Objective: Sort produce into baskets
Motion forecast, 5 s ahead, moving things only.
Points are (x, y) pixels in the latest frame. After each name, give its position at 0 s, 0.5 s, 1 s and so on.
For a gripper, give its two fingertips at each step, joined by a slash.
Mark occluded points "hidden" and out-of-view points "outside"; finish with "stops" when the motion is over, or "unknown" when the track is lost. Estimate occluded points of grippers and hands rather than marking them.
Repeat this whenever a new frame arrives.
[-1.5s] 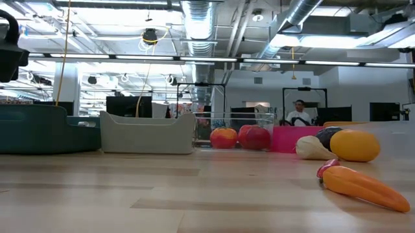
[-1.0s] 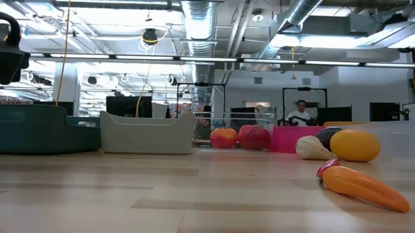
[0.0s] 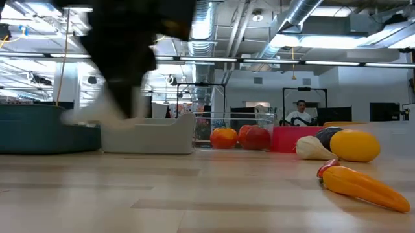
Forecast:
white garlic bulb: (107, 111) (179, 88) (252, 65) (267, 43) (301, 52) (302, 85) (303, 95) (302, 88) (307, 72) (310, 65) (311, 61)
robot's left gripper: (134, 120)/(128, 120) (258, 87)/(265, 82) (275, 60)/(282, 56) (272, 38)/(279, 33) (303, 44)/(312, 39) (299, 80)/(308, 76) (303, 86)/(311, 82) (303, 82)/(311, 75) (306, 64)/(314, 56) (314, 52)/(321, 44) (313, 52)/(320, 43)
robot's right gripper: outside outside/(326, 1) (328, 5)/(322, 18) (302, 8)/(302, 16) outside outside (295, 10)/(299, 14) (317, 48)/(323, 48) (323, 62)/(327, 62) stops

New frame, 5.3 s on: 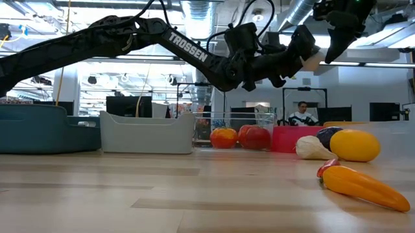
white garlic bulb: (311, 61) (313, 61) (323, 63) (335, 72) (337, 92) hidden hidden hidden hidden hidden hidden
robot's left gripper: (313, 52)/(321, 43) (313, 56)/(323, 44) (314, 63)/(326, 46) (304, 62)/(307, 46) (279, 59)/(286, 52) (245, 45)/(249, 36) (224, 31)/(228, 21) (182, 36)/(188, 26) (158, 57)/(161, 46) (162, 55)/(164, 43) (162, 55)/(165, 43)
robot's right gripper: (325, 63)/(325, 63) (325, 63)/(325, 63) (335, 67)/(336, 67) (348, 74)/(348, 74) (352, 98)/(353, 97) (347, 98)/(349, 97) (354, 100)/(359, 97) (336, 93)/(339, 95) (296, 54)/(299, 63) (301, 45)/(303, 60) (298, 47)/(302, 65)

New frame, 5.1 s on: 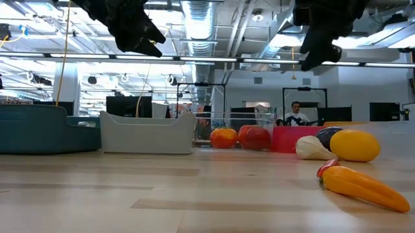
white garlic bulb: (314, 148) (314, 148) (313, 146) (310, 139) (314, 99) (322, 91) hidden hidden hidden hidden hidden
robot's right gripper: (300, 53)/(302, 70) (306, 119)/(300, 120) (318, 154)/(309, 149) (314, 153)/(310, 151) (312, 101)/(311, 101) (322, 96)/(324, 94) (329, 102)/(334, 99) (328, 104)/(335, 100) (308, 89)/(313, 92) (304, 56)/(299, 69) (341, 66)/(306, 81)

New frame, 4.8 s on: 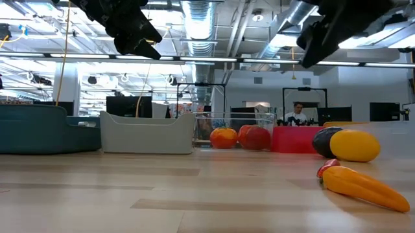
red chili pepper: (328, 168) (328, 168) (328, 169) (327, 169) (271, 117) (226, 72) (201, 46) (198, 43) (198, 42) stops
robot's left gripper: (160, 58)/(161, 42) (160, 58)/(162, 41) (160, 58)/(162, 41) (160, 58)/(162, 41) (171, 42)/(170, 18) (199, 45)/(198, 23) (204, 50)/(204, 36) (204, 47)/(204, 38) (204, 45)/(204, 40) stops
robot's right gripper: (324, 47)/(304, 65) (355, 129)/(310, 130) (361, 183)/(323, 174) (346, 181)/(336, 179) (287, 126)/(283, 126) (224, 73)/(224, 74) (208, 51)/(208, 53) (207, 50)/(207, 51) (207, 50)/(207, 51) (207, 50)/(207, 51) (208, 44)/(207, 52)

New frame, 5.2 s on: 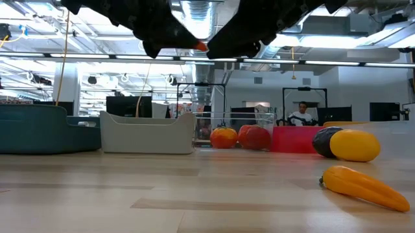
red chili pepper: (193, 42) (168, 64) (152, 79) hidden hidden hidden hidden hidden hidden hidden hidden
green pepper: hidden hidden hidden hidden hidden hidden hidden hidden hidden (193, 80) (181, 68)
robot's left gripper: (199, 46)/(199, 45) (166, 66)/(167, 67) (155, 83)/(157, 84) (154, 83)/(158, 85) (153, 83)/(159, 85) (154, 83)/(159, 85) (154, 83)/(159, 85) (163, 79)/(167, 80) (189, 48)/(189, 46) (186, 29)/(183, 23) (176, 38)/(172, 31)
robot's right gripper: (209, 44)/(209, 54) (222, 57)/(219, 66) (230, 48)/(223, 58) (291, 54)/(270, 71) outside outside outside outside (272, 115)/(265, 114) (211, 97)/(211, 97) (176, 65)/(178, 67)

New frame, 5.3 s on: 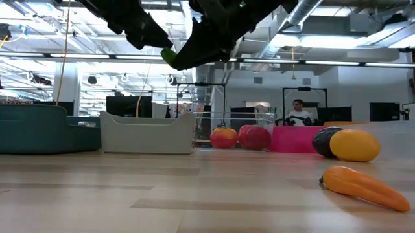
orange pepper: (363, 188) (363, 188) (363, 188) (363, 188) (363, 188) (363, 188) (363, 188) (363, 188) (363, 188) (352, 186) (339, 184)
robot's left gripper: (172, 46)/(167, 39) (169, 52)/(166, 47) (168, 51)/(167, 49) (169, 53)/(169, 51) (165, 73)/(167, 73) (153, 85)/(155, 86) (149, 86)/(155, 87) stops
robot's right gripper: (175, 65)/(178, 68) (170, 57)/(172, 60) (168, 55)/(171, 58) (185, 53)/(190, 61) (220, 48)/(220, 56) (229, 48)/(227, 57) (264, 39)/(252, 54) outside/(298, 24) (365, 117)/(305, 118) (379, 199)/(319, 185) (360, 196)/(333, 190)

